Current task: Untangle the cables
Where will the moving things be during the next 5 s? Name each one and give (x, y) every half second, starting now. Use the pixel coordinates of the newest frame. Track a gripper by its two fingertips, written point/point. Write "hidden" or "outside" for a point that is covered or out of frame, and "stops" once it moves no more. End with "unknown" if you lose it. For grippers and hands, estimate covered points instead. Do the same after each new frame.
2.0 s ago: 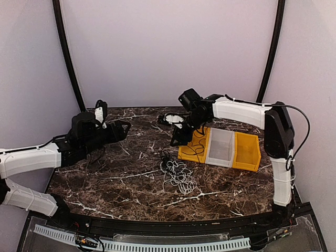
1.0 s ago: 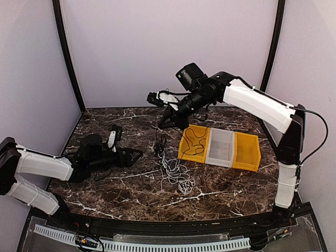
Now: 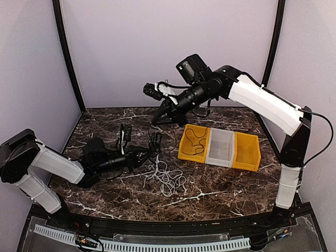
thin black cable: (164, 142) (189, 110) (195, 111) (165, 138) (162, 140) (161, 141) (162, 143) (162, 144) (162, 144) (172, 128) (194, 100)
thick black cable: (155, 144) (183, 107) (186, 110) (155, 144) (156, 146) (155, 148) (151, 149) (147, 151) (146, 144) (144, 152) (146, 170)
long white cable: (164, 175) (179, 147) (201, 141) (167, 178) (159, 180) (154, 183) (153, 184) (152, 186) (150, 182) (149, 182) (148, 181)
short white cable: (171, 182) (175, 173) (188, 163) (187, 168) (185, 169) (184, 170) (184, 170) (184, 170) (184, 170) (184, 170) (184, 165)
robot's left gripper: (152, 150)/(153, 151) (138, 163)/(138, 163) (126, 165)/(132, 166) (132, 145)/(138, 151) (148, 149)/(151, 156) (141, 149)/(145, 159) (143, 146)/(151, 153) (132, 157)/(139, 166) (145, 152)/(147, 155) (135, 167)/(135, 167) (128, 176)/(128, 176)
robot's right gripper: (153, 124)/(153, 124) (183, 82)/(183, 81) (189, 85)/(189, 85) (153, 110)/(153, 110) (145, 120)/(145, 119) (146, 122)/(146, 121) (147, 123)/(147, 123) (148, 125)/(148, 125) (148, 125)/(148, 125) (168, 96)/(168, 96) (185, 64)/(185, 64)

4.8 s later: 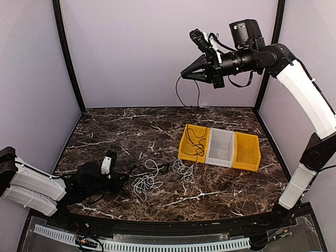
thin black cable: (191, 111) (198, 87) (194, 99) (195, 128) (196, 139) (196, 142) (194, 146) (193, 147) (192, 144) (192, 142) (193, 139)
short white cable: (184, 170) (185, 160) (187, 162) (191, 166) (191, 166) (192, 166) (192, 166) (192, 166) (193, 165) (183, 168) (168, 173)
robot's left gripper: (128, 176)/(128, 176) (127, 176)/(127, 176) (125, 175)/(130, 176) (121, 158)/(129, 161) (151, 155)/(159, 159) (173, 162)/(181, 166) (179, 162)/(185, 165) (178, 162)/(185, 165) (181, 161)/(187, 164) (185, 163)/(186, 164) (163, 163)/(163, 163)
robot's right gripper: (182, 76)/(182, 76) (195, 30)/(195, 30) (190, 50)/(190, 49) (195, 94)/(195, 94) (192, 121)/(192, 121) (194, 131)/(197, 125) (189, 157)/(191, 150) (187, 151)/(187, 151) (183, 136)/(183, 136) (183, 128)/(183, 128) (188, 121)/(188, 121)

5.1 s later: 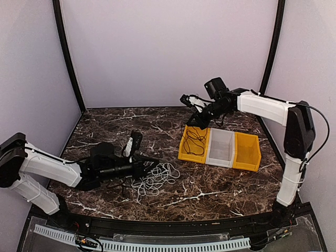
thin black cable: (193, 138) (194, 144) stops
thick black cable: (145, 172) (145, 172) (145, 172) (145, 172) (145, 172) (147, 165) (152, 147) (158, 130) (168, 109) (180, 98) (169, 118)
short white cable: (164, 174) (154, 175) (153, 175) (153, 175) (153, 174) (153, 175) (152, 178) (151, 182) (150, 184) stops
robot's left gripper: (158, 162)/(158, 162) (146, 169)/(147, 170) (128, 156)/(139, 159) (122, 157)/(132, 159) (121, 159)/(131, 161) (130, 158)/(139, 163) (142, 148)/(152, 154) (152, 154)/(159, 157) (146, 156)/(153, 159) (134, 159)/(142, 162) (130, 140)/(140, 145)
robot's right gripper: (188, 125)/(188, 125) (189, 137)/(192, 133) (178, 135)/(180, 129) (170, 165)/(170, 159) (166, 171)/(166, 165) (165, 161)/(165, 161) (159, 145)/(159, 144) (161, 122)/(161, 121) (194, 58)/(194, 58) (226, 24)/(226, 24) (201, 72)/(201, 72)

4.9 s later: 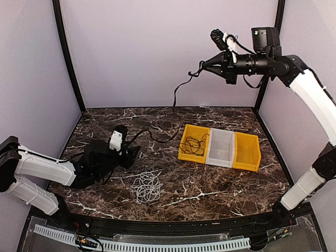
thick black cable: (168, 117) (174, 127) (188, 125) (197, 127) (196, 137) (192, 137) (191, 140) (192, 142) (190, 144) stops
robot's left gripper: (130, 143)/(139, 147) (142, 134)/(147, 137) (175, 116)/(178, 118) (193, 130)/(196, 132) (189, 133)/(194, 135) (174, 131)/(186, 136) (169, 132)/(181, 136) (171, 134)/(181, 136) stops
robot's right gripper: (203, 66)/(203, 66) (188, 105)/(188, 105) (199, 89)/(200, 89) (204, 101)/(204, 101) (198, 128)/(198, 128) (202, 133)/(202, 133) (197, 143)/(201, 138) (195, 147)/(197, 137) (201, 149)/(204, 138) (205, 150)/(208, 139) (184, 159)/(186, 146)

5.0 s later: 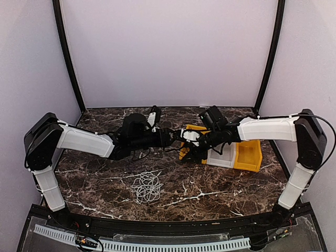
thin black cable: (194, 147) (194, 147) (194, 147) (194, 147) (194, 147) (194, 147) (194, 147) (196, 146) (201, 143) stops
thick black cable: (188, 145) (187, 145) (187, 145) (188, 145) (188, 144) (191, 141) (195, 142) (197, 142) (201, 139) stops
thin black cable: (196, 147) (196, 147) (196, 147) (196, 147) (196, 147) (196, 147) (196, 147) (198, 146) (202, 143) stops
robot's left gripper: (170, 136)/(179, 135) (165, 136)/(174, 132) (165, 138)/(173, 133) (170, 133)/(174, 127) (169, 134)/(172, 127) (163, 138)/(168, 130) (154, 139)/(160, 133) (146, 139)/(154, 134) (142, 144)/(150, 139) (141, 146)/(149, 141) (142, 147)/(149, 142)
robot's right gripper: (182, 161)/(184, 147) (173, 154)/(176, 141) (175, 146)/(175, 146) (177, 157)/(179, 147) (176, 147)/(176, 147) (196, 129)/(196, 129) (198, 136)/(199, 136) (204, 140)/(204, 140) (207, 132)/(207, 131) (207, 125)/(207, 125) (196, 128)/(196, 128)

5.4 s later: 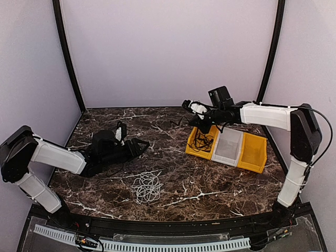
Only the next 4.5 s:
thick black cable: (196, 134) (203, 137) (204, 139) stops
robot's left gripper: (141, 149)/(149, 144) (142, 151)/(149, 146) (140, 154)/(148, 149) (141, 155)/(149, 150) (134, 148)/(144, 145) (120, 150)/(133, 148) (111, 154)/(124, 150) (109, 158)/(121, 154) (109, 156)/(121, 152) (120, 144)/(130, 144)
robot's right gripper: (190, 124)/(190, 124) (208, 127)/(208, 127) (211, 137)/(211, 137) (207, 138)/(208, 134) (214, 131)/(217, 122) (181, 156)/(182, 147) (149, 163)/(151, 156) (145, 164)/(146, 160) (145, 162)/(145, 162) (146, 131)/(146, 131)

